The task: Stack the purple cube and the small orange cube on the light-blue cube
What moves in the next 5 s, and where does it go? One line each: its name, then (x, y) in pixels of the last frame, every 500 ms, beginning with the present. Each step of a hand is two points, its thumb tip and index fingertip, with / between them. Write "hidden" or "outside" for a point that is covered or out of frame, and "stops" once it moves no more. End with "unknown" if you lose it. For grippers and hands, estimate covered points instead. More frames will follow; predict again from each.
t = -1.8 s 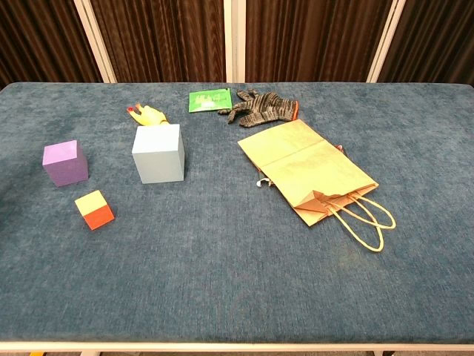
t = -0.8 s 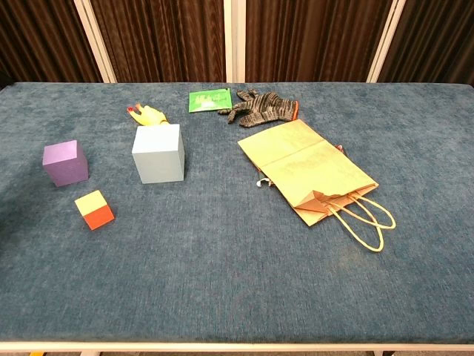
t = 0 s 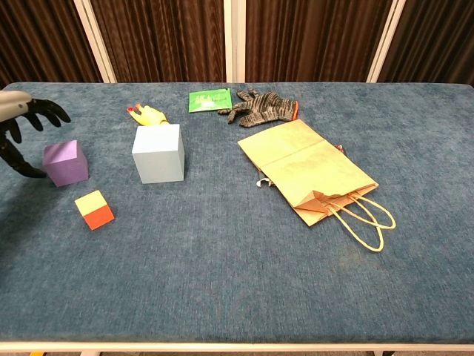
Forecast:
purple cube: (66, 163) (66, 163) (68, 162) (67, 154) (88, 125) (130, 113) (151, 120) (156, 123) (155, 121) (153, 123) (153, 125)
five-fingered robot hand: (45, 175)/(70, 121) (50, 177)/(70, 129) (57, 176)/(73, 133) (59, 166)/(70, 128) (79, 138)/(88, 99) (119, 126)/(135, 87) (140, 132)/(161, 95) (145, 135)/(166, 98) (144, 133)/(166, 96) (142, 135)/(164, 98) (139, 138)/(166, 98)

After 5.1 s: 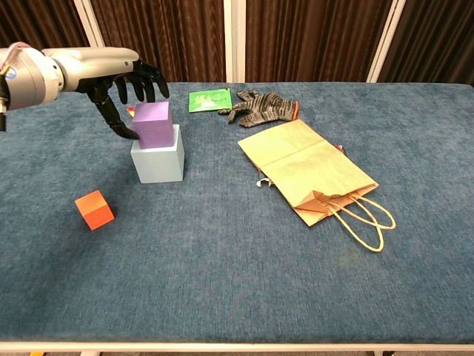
small orange cube: (95, 210) (95, 210) (95, 210) (95, 210) (95, 210) (95, 210) (95, 210) (95, 210) (95, 210) (86, 203) (37, 155)
five-fingered robot hand: (139, 138)/(167, 97) (88, 127)/(113, 64) (16, 179)/(36, 112) (48, 209)/(67, 143) (79, 219)/(91, 155) (87, 222)/(96, 158) (95, 224)/(100, 162) (98, 222)/(103, 164) (100, 221)/(104, 171) (91, 211)/(92, 169) (42, 161)/(46, 121)

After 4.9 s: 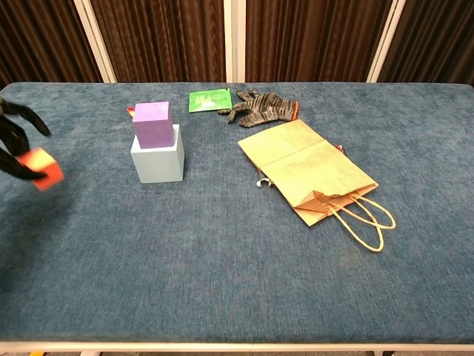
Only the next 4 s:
small orange cube: (40, 169) (24, 97) (60, 84) (113, 88) (133, 91) (147, 93) (150, 98) stops
five-fingered robot hand: (46, 176)/(49, 134) (28, 104)/(34, 67) (58, 91)/(87, 56) (110, 95)/(140, 59) (130, 98)/(161, 65) (144, 99)/(176, 68) (147, 104)/(177, 74) (141, 103)/(174, 65) (124, 91)/(166, 35)

